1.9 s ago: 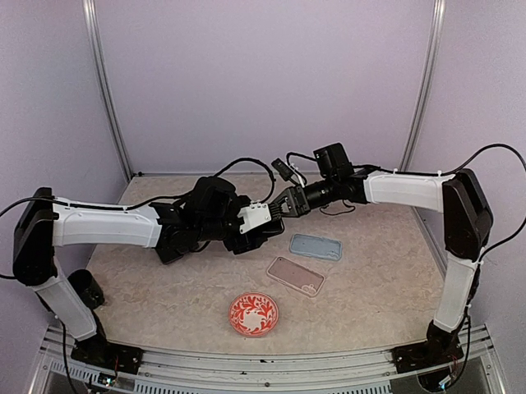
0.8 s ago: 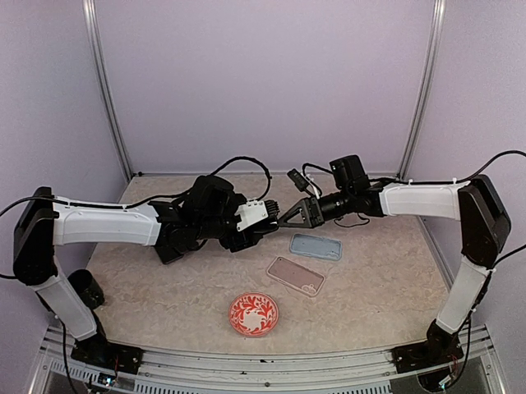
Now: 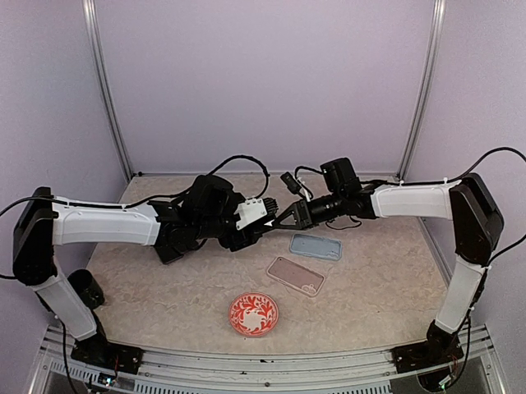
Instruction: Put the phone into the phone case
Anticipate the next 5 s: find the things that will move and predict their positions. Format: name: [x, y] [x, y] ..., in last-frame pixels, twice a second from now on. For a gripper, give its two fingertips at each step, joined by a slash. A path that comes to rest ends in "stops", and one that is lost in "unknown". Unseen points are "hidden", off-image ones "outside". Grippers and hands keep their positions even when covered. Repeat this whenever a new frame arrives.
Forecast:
black phone: [251, 227] [251, 225] [237, 213] [223, 201] [209, 191] [197, 193] [186, 196] [185, 198] stops
robot's left gripper: [250, 207]/[260, 235] [249, 205]/[261, 231] [251, 199]/[267, 221] [230, 187]/[249, 201] [202, 180]/[222, 187] [192, 185]/[211, 190] [180, 190]/[199, 191] [178, 196]/[196, 196] stops
robot's right gripper: [274, 225]/[274, 225] [271, 222]/[280, 221] [290, 214]/[305, 213] [296, 215]/[312, 214] [297, 212]/[315, 211] [300, 212]/[320, 209] stops

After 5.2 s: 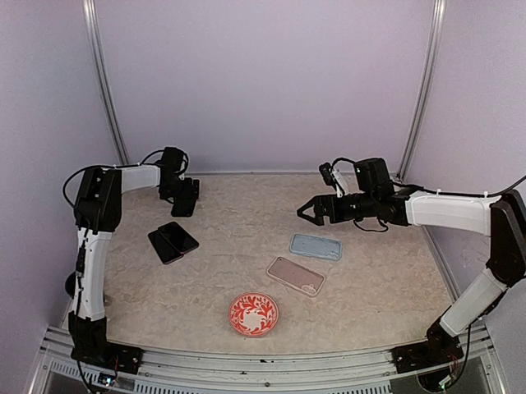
large black phone: [178, 237] [178, 237] [178, 237] [178, 237] [178, 237] [180, 238] [189, 242] [202, 248] [216, 254] stops
robot's left gripper: [173, 194]/[197, 194] [163, 182]/[189, 177] [159, 192]/[187, 186] [152, 205]/[179, 198] [157, 216]/[183, 210] [164, 222]/[189, 217] [170, 229]/[195, 225] [185, 234]/[211, 230] [195, 243]/[221, 238] [178, 210]/[205, 202] [164, 201]/[193, 193]
robot's right gripper: [299, 212]/[319, 210] [300, 220]/[321, 216] [292, 226]/[313, 220] [255, 231]/[274, 217] [239, 246]/[256, 229] [237, 245]/[254, 227] [234, 247]/[249, 226] [237, 256]/[250, 233] [236, 260]/[248, 235] [230, 268]/[240, 243] [225, 271]/[235, 246]

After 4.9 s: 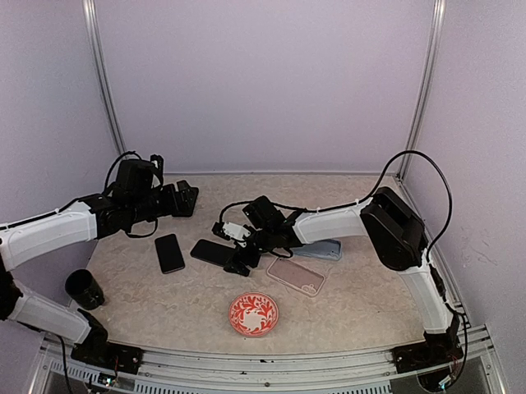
large black phone: [216, 254] [216, 254] [217, 254] [218, 252] [226, 240] [234, 228] [237, 224] [237, 224] [235, 224] stops
robot's left gripper: [166, 201]/[194, 193] [161, 198]/[191, 189] [163, 198]/[192, 190] [162, 201]/[192, 193] [173, 197]/[199, 189] [186, 201]/[206, 192] [198, 204]/[214, 194] [223, 218]/[235, 209] [232, 221]/[238, 216] [235, 220]/[236, 219] [236, 219]/[236, 219]
robot's right gripper: [226, 271]/[236, 245] [222, 270]/[233, 245] [221, 267]/[229, 249] [223, 268]/[231, 249] [235, 265]/[244, 245] [241, 245]/[251, 222] [249, 240]/[259, 215] [247, 246]/[255, 219] [246, 245]/[254, 217] [246, 243]/[253, 215] [245, 245]/[255, 210]

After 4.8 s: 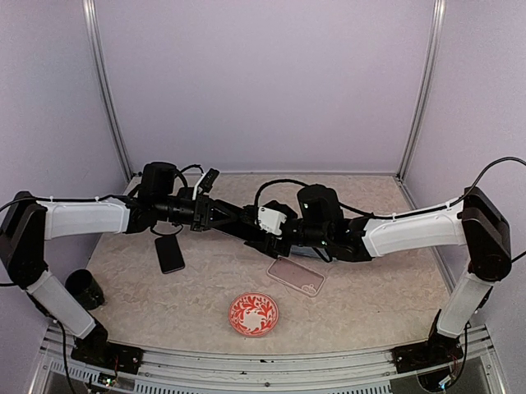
large black phone: [234, 222] [231, 216] [229, 210] [227, 206] [228, 206] [228, 208] [229, 215] [230, 222] [238, 227] [251, 231] [259, 235]
light blue phone case: [316, 247] [316, 247] [316, 247] [316, 247] [316, 247] [313, 247] [299, 247] [284, 247] [273, 248] [268, 249] [267, 249]
robot's left gripper: [236, 219]/[236, 219] [231, 212]/[232, 212] [224, 204]/[225, 204] [223, 201]/[224, 200] [224, 203]/[225, 202] [225, 205]/[226, 204] [225, 208]/[226, 208] [223, 220]/[224, 219] [238, 225]/[239, 224] [250, 233]/[251, 232] [256, 234]/[257, 234]
robot's right gripper: [246, 243]/[254, 214] [247, 236]/[261, 198] [276, 204]/[299, 185] [311, 224]/[337, 222] [319, 233]/[345, 238] [317, 243]/[343, 248] [304, 239]/[329, 245] [285, 245]/[309, 250] [274, 243]/[298, 249] [273, 244]/[296, 250] [272, 246]/[294, 251]

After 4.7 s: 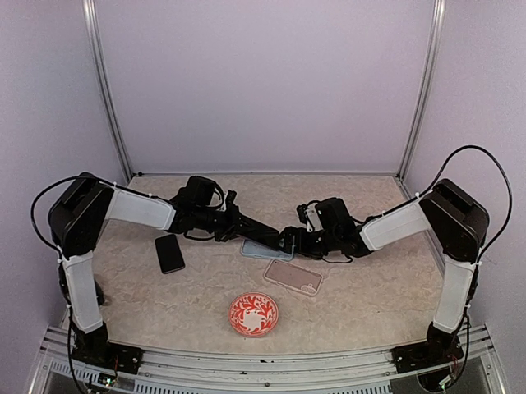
large black phone: [256, 232] [262, 237] [265, 239] [268, 240] [268, 240] [267, 241] [264, 243] [263, 240] [265, 233] stops
robot's left gripper: [254, 230]/[255, 229] [258, 237]/[260, 236] [263, 237]/[264, 236] [266, 239]/[267, 238] [266, 239]/[267, 238] [265, 241]/[266, 240] [260, 242]/[261, 240] [260, 239]/[261, 237] [262, 232]/[262, 230] stops
robot's right gripper: [272, 244]/[295, 250] [273, 246]/[294, 251] [273, 245]/[294, 251] [273, 245]/[294, 251] [273, 244]/[293, 250] [273, 244]/[293, 250] [278, 236]/[297, 242] [280, 234]/[298, 240] [277, 239]/[293, 247] [275, 235]/[284, 242] [274, 237]/[280, 243]

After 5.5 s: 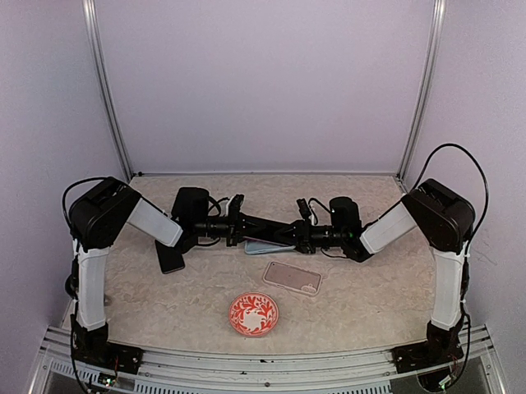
robot's left gripper: [265, 230]/[265, 229] [265, 228]/[265, 227] [265, 224]/[265, 223] [263, 230]/[264, 224] [259, 228]/[262, 220] [237, 216]/[243, 207] [240, 225]/[249, 214] [247, 227]/[252, 217] [251, 232]/[253, 225] stops

